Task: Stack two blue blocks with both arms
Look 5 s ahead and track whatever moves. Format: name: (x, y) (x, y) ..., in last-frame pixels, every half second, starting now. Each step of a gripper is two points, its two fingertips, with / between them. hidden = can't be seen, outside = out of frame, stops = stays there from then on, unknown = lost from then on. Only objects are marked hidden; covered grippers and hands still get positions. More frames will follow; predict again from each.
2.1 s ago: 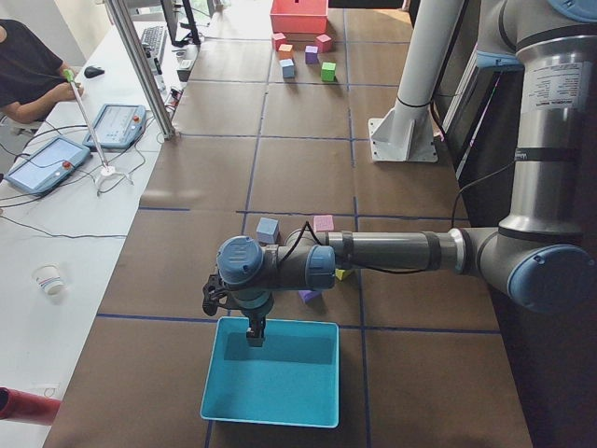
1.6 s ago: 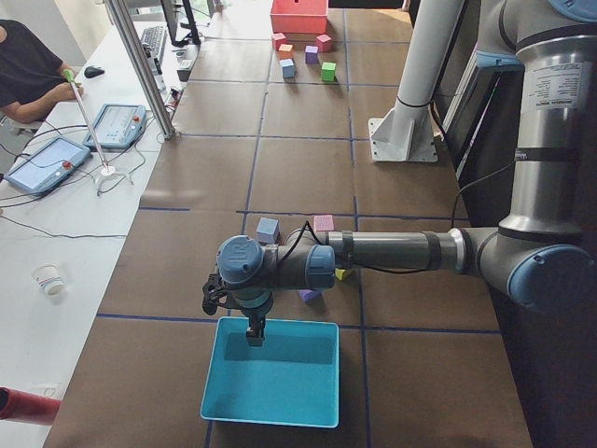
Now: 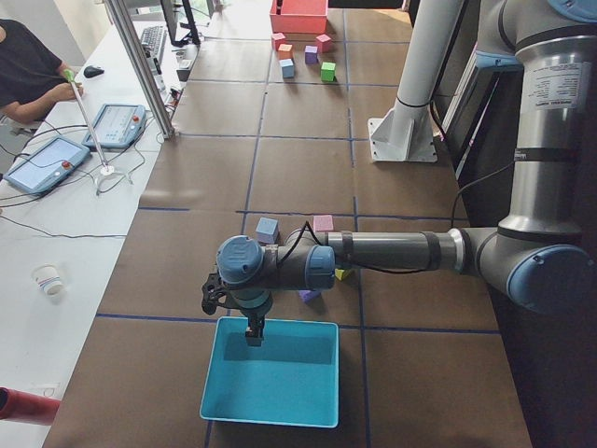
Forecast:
light blue block: (287, 68) (287, 68) (287, 68) (287, 68) (287, 68) (285, 67) (277, 65) (278, 87) (279, 110) (280, 128) (281, 132)
robot's right gripper: (277, 15)/(278, 10) (283, 41)/(283, 34) (287, 57)/(285, 49) (287, 68)/(284, 58) (287, 76)/(285, 67) (283, 72)/(282, 66) (275, 69)/(274, 63) (276, 92)/(276, 85) (277, 125)/(278, 117) (279, 136)/(280, 128) (279, 138)/(280, 129)

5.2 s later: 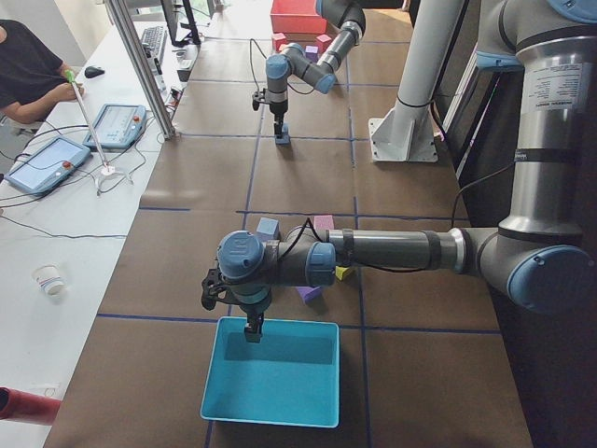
light blue block: (268, 231) (268, 231) (268, 231) (268, 231) (268, 231) (269, 231) (269, 223) (269, 211) (269, 199) (271, 179) (275, 154)
robot's left gripper: (259, 335)/(265, 300) (260, 335)/(265, 300) (258, 333)/(264, 299) (245, 292)/(254, 261) (256, 237)/(264, 212) (259, 235)/(266, 214) (262, 240)/(268, 219) (263, 237)/(269, 220) (266, 222)/(270, 209) (263, 166)/(265, 155) (272, 127)/(273, 117)
robot's right gripper: (279, 138)/(280, 128) (278, 138)/(280, 124) (276, 110)/(279, 97) (269, 49)/(273, 39) (267, 17)/(267, 7) (273, 3)/outside outside outside outside (292, 1)/outside (297, 1)/outside

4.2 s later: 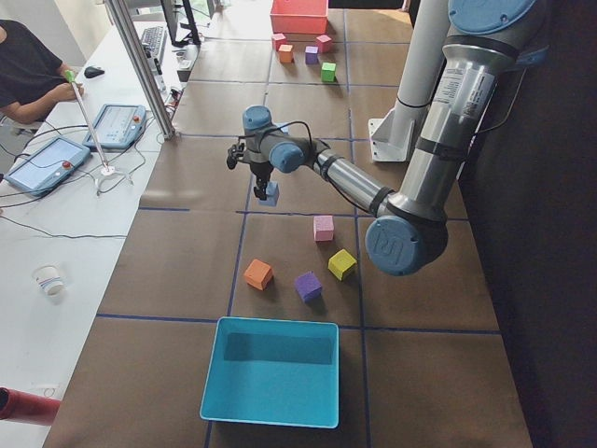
light blue block: (269, 193) (273, 168) (276, 142) (280, 116) (281, 115) (281, 117) stops
robot's left gripper: (264, 199)/(267, 187) (267, 147)/(268, 137) (274, 120)/(274, 110) (278, 118)/(278, 109) (278, 121)/(278, 113) (278, 122)/(278, 113) (278, 122)/(277, 114) (277, 123)/(276, 114) (276, 123)/(275, 108) (273, 118)/(271, 102) (271, 132)/(272, 114)
robot's right gripper: outside (295, 1)/outside (299, 1)/outside stops

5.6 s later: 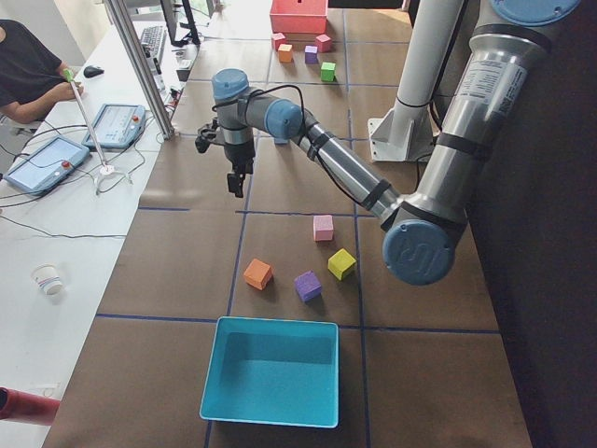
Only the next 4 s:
robot's left gripper: (241, 199)/(250, 177) (224, 307)/(237, 275) (238, 358)/(248, 322) (236, 359)/(247, 323) (245, 349)/(255, 314) (251, 350)/(261, 314) (255, 347)/(265, 312) stops

